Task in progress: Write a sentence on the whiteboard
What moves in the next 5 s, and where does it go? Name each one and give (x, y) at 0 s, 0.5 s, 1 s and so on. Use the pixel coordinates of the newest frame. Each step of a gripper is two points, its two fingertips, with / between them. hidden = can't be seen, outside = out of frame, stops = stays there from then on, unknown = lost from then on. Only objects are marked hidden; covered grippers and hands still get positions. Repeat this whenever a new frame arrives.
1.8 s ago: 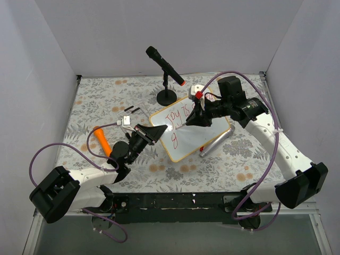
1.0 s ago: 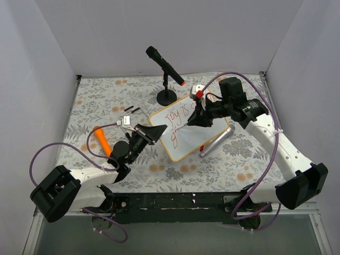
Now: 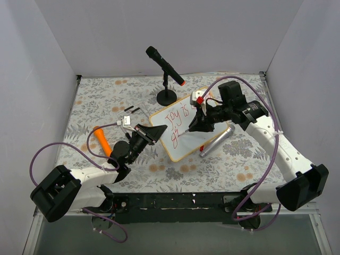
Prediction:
white marker with red tip: (190, 130) (192, 128) (193, 127) (194, 126) (194, 126) (193, 125) (194, 122) (195, 122) (194, 128) (192, 124) (195, 121)
robot's right gripper: (188, 128)/(189, 127) (189, 123)/(189, 122) (192, 125)/(192, 123) (192, 125)/(192, 123) (192, 125)/(192, 123) (191, 125)/(191, 123) (190, 121)/(190, 120) (193, 120)/(193, 119) (193, 127)/(193, 125) (190, 123)/(190, 122) (195, 118)/(195, 117)

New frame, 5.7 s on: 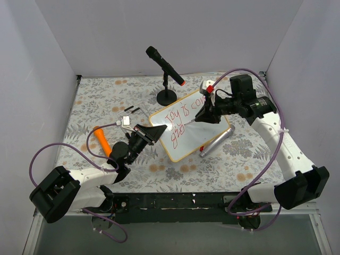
white marker with red tip: (197, 120) (197, 124) (198, 124) (199, 123) (199, 119) (198, 118) (200, 120) (202, 123) (204, 117) stops
robot's right gripper: (195, 118)/(195, 117) (196, 123)/(196, 122) (196, 123)/(197, 122) (198, 122)/(198, 121) (197, 117)/(197, 116) (196, 116)/(196, 115) (198, 120)/(198, 119) (201, 121)/(201, 120) (203, 116)/(203, 115) stops

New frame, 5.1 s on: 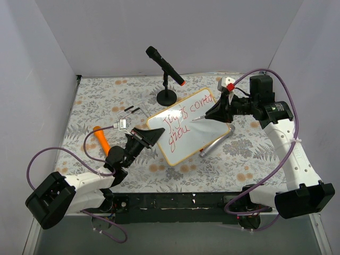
white marker with red tip: (206, 116) (203, 116) (202, 118) (202, 120) (202, 122) (202, 124) (204, 124) (205, 125) (202, 124) (202, 118) (202, 118)
robot's right gripper: (205, 115)/(205, 114) (203, 114)/(203, 113) (200, 118)/(200, 117) (200, 118)/(200, 116) (200, 120)/(200, 118) (200, 123)/(200, 122) (203, 121)/(204, 120) (204, 125)/(204, 124) (200, 121)/(200, 120) (200, 116)/(200, 115) (200, 117)/(200, 116)

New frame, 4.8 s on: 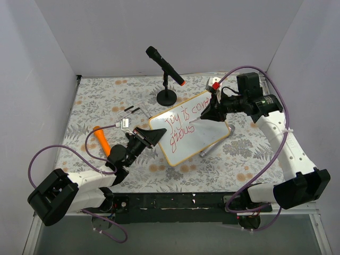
yellow-framed whiteboard: (190, 129) (190, 129) (185, 126) (178, 121) (170, 117) (160, 110) (154, 107) (143, 104) (139, 103) (137, 102) (133, 102)
white marker with red tip: (202, 117) (202, 119) (204, 120) (210, 119) (216, 118) (220, 121) (218, 125) (217, 128) (216, 130) stops
robot's left gripper: (165, 128)/(166, 128) (165, 128)/(166, 128) (165, 129)/(166, 128) (165, 128)/(165, 128) (154, 124)/(155, 124) (140, 112)/(141, 112) (136, 107)/(137, 108) (124, 103)/(125, 103) (121, 101)/(122, 102) (118, 100)/(119, 101) (116, 100)/(117, 100)
robot's right gripper: (200, 116)/(201, 115) (200, 118)/(200, 116) (199, 120)/(199, 119) (201, 118)/(201, 117) (216, 113)/(216, 112) (220, 120)/(220, 119) (218, 124)/(219, 123) (217, 127)/(217, 126) (215, 129)/(215, 128) stops

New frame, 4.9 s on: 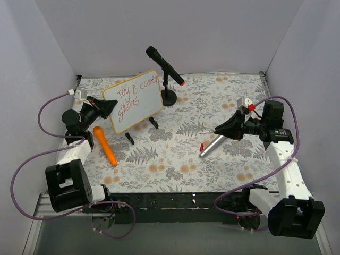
yellow-framed whiteboard: (133, 101) (134, 106) (134, 108) (133, 110) stops
robot's left gripper: (116, 100)/(117, 100) (117, 104)/(118, 104) (118, 108)/(118, 108) (114, 111)/(115, 111) (113, 113)/(115, 113) (113, 110)/(115, 111) (113, 115)/(116, 116) (110, 115)/(117, 118) (99, 112)/(113, 116) (82, 106)/(95, 100) (118, 110)/(127, 105)

